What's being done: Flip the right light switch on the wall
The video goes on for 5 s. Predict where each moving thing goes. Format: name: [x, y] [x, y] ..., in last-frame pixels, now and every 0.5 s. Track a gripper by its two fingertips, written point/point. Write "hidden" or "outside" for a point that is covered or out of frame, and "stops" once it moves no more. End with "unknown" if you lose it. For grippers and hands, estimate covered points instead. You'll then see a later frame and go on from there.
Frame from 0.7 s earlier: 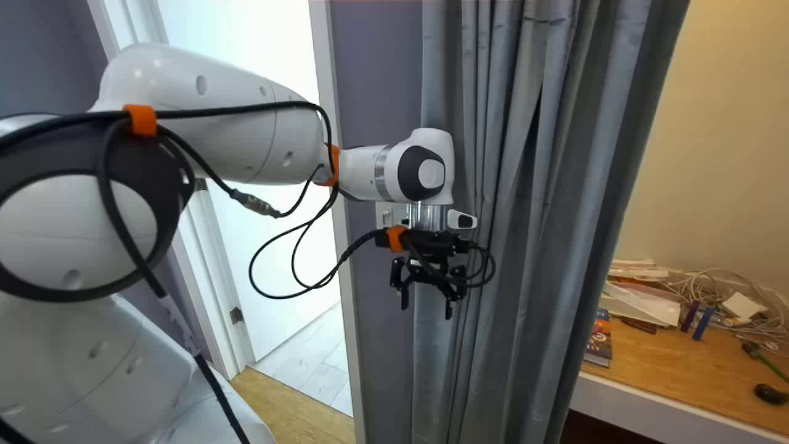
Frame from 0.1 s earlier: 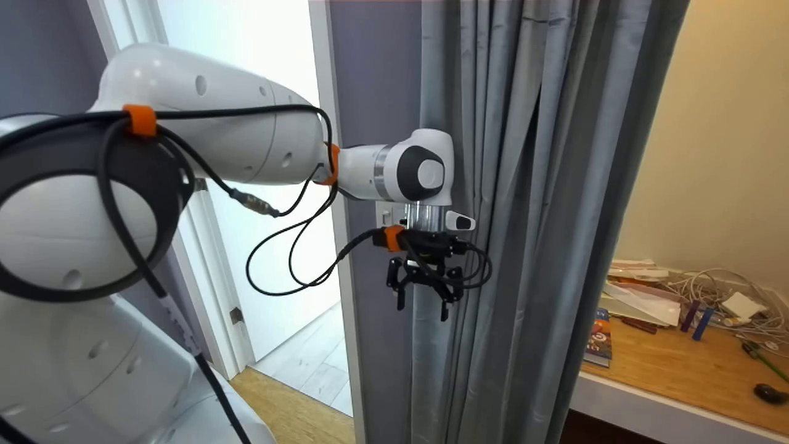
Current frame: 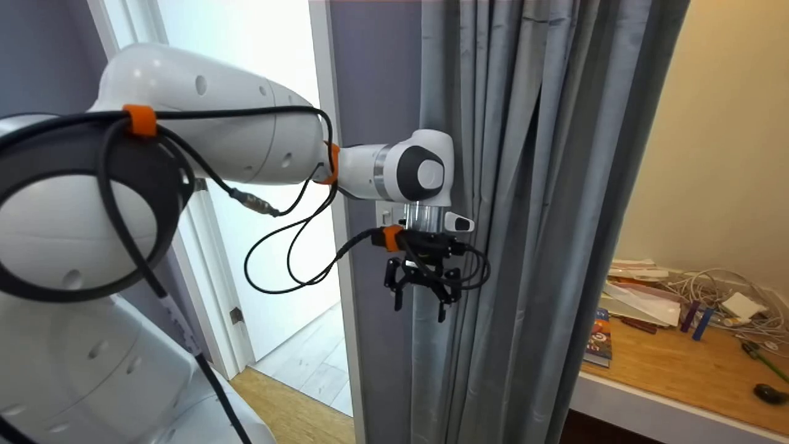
black two-finger gripper: [397, 310]/[440, 322] [383, 302]/[425, 318] [370, 295]/[411, 313] [350, 278]/[387, 300] [349, 252]/[385, 275] [353, 241]/[387, 264] [358, 231]/[391, 255] [364, 222]/[395, 245] [368, 215]/[398, 238] stops

